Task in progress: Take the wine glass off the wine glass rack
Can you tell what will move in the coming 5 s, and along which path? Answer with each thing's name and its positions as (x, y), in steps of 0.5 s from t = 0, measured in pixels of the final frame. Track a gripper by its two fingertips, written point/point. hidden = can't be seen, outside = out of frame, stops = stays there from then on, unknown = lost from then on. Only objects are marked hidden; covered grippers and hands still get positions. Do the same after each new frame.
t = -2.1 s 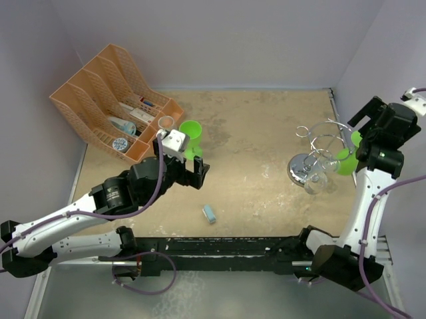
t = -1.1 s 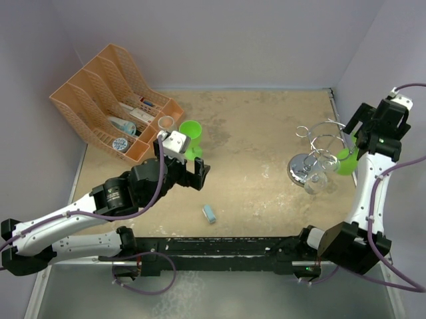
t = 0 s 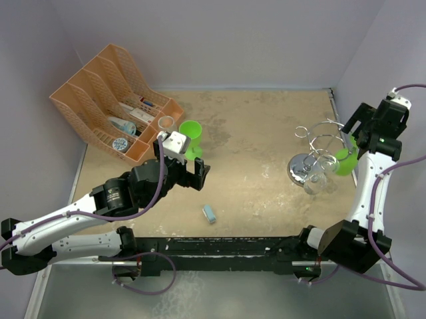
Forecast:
green plastic wine glass: (347, 157) (347, 157) (347, 157) (347, 157) (348, 157) (348, 157) (348, 157) (349, 157) (349, 158) (350, 159) (361, 160)
robot's right gripper: (351, 127)/(375, 140) (353, 126)/(376, 141) (355, 126)/(378, 141) (359, 125)/(381, 144) (357, 129)/(371, 151) (361, 134)/(369, 159) (359, 136)/(363, 157) (362, 140)/(365, 159) (362, 143)/(364, 154) (359, 144)/(361, 152) (360, 144)/(361, 146)

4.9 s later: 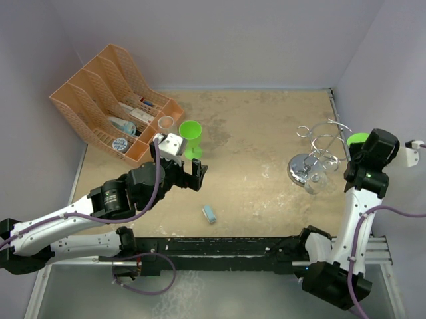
green plastic wine glass: (360, 160) (365, 161) (365, 160) (367, 159) (369, 158) (374, 158) (396, 130) (418, 66) (349, 54) (304, 67) (285, 91)
robot's left gripper: (180, 153)/(206, 166) (179, 153)/(206, 165) (179, 153)/(206, 165) (179, 153)/(205, 165) (178, 153)/(205, 165) (178, 153)/(205, 165) (178, 153)/(205, 164) (175, 149)/(203, 159) (176, 144)/(202, 152) (193, 122)/(221, 127) (183, 102)/(205, 98)
robot's right gripper: (360, 145)/(361, 147) (362, 144)/(362, 144) (364, 142)/(364, 142) (367, 140)/(367, 140) (372, 141)/(372, 141) (376, 142)/(376, 142) (404, 116)/(404, 116) (406, 63)/(406, 63) (332, 68)/(332, 68) (302, 87)/(302, 87) (292, 113)/(292, 113)

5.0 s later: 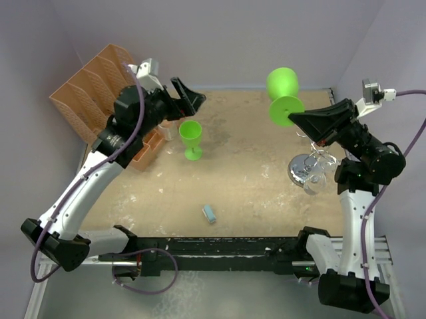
green plastic wine glass: (284, 92) (265, 104) (246, 111) (237, 112) (226, 117) (218, 120) (209, 124) (200, 145) (205, 151) (190, 160) (190, 160)
robot's left gripper: (183, 100)/(204, 96) (215, 90)/(212, 84) (219, 94)/(211, 93) (223, 111)/(212, 111) (217, 115)/(211, 114) (211, 119)/(211, 119) (210, 121)/(211, 121) (214, 151)/(215, 151) (218, 158)/(218, 159) (205, 164)/(206, 165) (200, 163)/(204, 164)
robot's right gripper: (291, 113)/(291, 113) (282, 128)/(282, 128) (271, 129)/(271, 129) (266, 128)/(266, 128) (262, 121)/(262, 121) (267, 129)/(259, 124) (277, 112)/(283, 104) (309, 88)/(337, 89) (317, 90)/(347, 92) (316, 93)/(346, 94) (312, 96)/(341, 97)

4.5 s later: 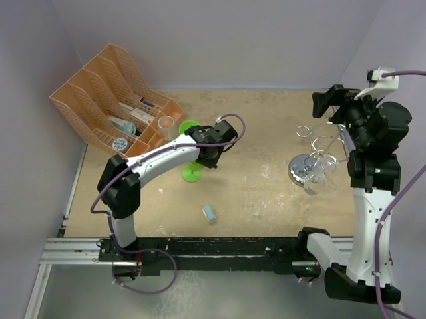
robot's left gripper: (206, 165)/(207, 166) (201, 163)/(204, 164) (194, 154)/(207, 159) (190, 141)/(210, 147) (183, 125)/(206, 132) (173, 109)/(197, 114) (161, 117)/(189, 124) stops
robot's right gripper: (316, 93)/(346, 94) (312, 96)/(341, 97) (304, 99)/(331, 98) (297, 105)/(321, 104) (298, 106)/(323, 104) (306, 118)/(335, 115) (310, 126)/(337, 130) (333, 140)/(355, 159) (327, 149)/(348, 168) (321, 149)/(343, 165) (318, 151)/(339, 165)

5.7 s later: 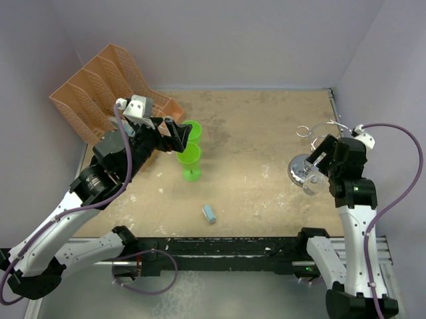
clear wine glass: (316, 179) (317, 179) (318, 179) (319, 179) (319, 178) (319, 177) (319, 178) (316, 179) (311, 179) (302, 172) (288, 159)
robot's left gripper: (163, 117)/(190, 124) (163, 117)/(190, 124) (164, 117)/(191, 124) (165, 118)/(193, 125) (166, 118)/(194, 125) (168, 119)/(195, 125) (174, 120)/(200, 128) (194, 124)/(217, 131) (218, 132)/(238, 138) (238, 144)/(257, 149) (247, 148)/(262, 149)
robot's right gripper: (315, 154)/(335, 167) (318, 157)/(335, 169) (320, 158)/(336, 170) (324, 155)/(340, 167) (322, 155)/(339, 167) (323, 156)/(340, 168) (323, 156)/(339, 168) (321, 159)/(337, 170) (316, 160)/(333, 170) (306, 152)/(322, 160) (296, 135)/(310, 142)

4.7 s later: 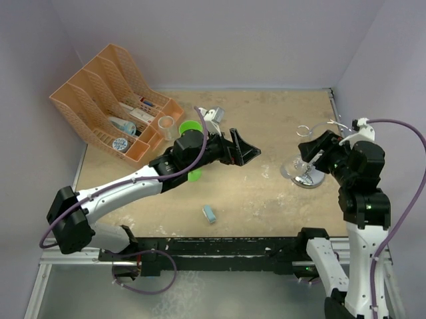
clear wine glass: (296, 166) (283, 154) (274, 141) (268, 140) (263, 139) (260, 137) (257, 135) (255, 134) (253, 132) (251, 131) (247, 131)
robot's left gripper: (242, 147)/(260, 151) (248, 149)/(260, 147) (252, 150)/(260, 144) (252, 149)/(257, 142) (253, 143)/(253, 137) (251, 141)/(249, 138) (250, 141)/(247, 138) (248, 138)/(243, 135) (245, 135)/(243, 134) (243, 133)/(241, 132) (239, 130)/(239, 130)
robot's right gripper: (302, 144)/(318, 151) (292, 131)/(306, 138) (288, 117)/(299, 124) (284, 115)/(294, 121) (282, 114)/(289, 120) (282, 111)/(287, 115) (281, 109)/(283, 113) (281, 107)/(282, 110) (282, 105)/(281, 109) (282, 105)/(280, 109) (275, 110)/(276, 115)

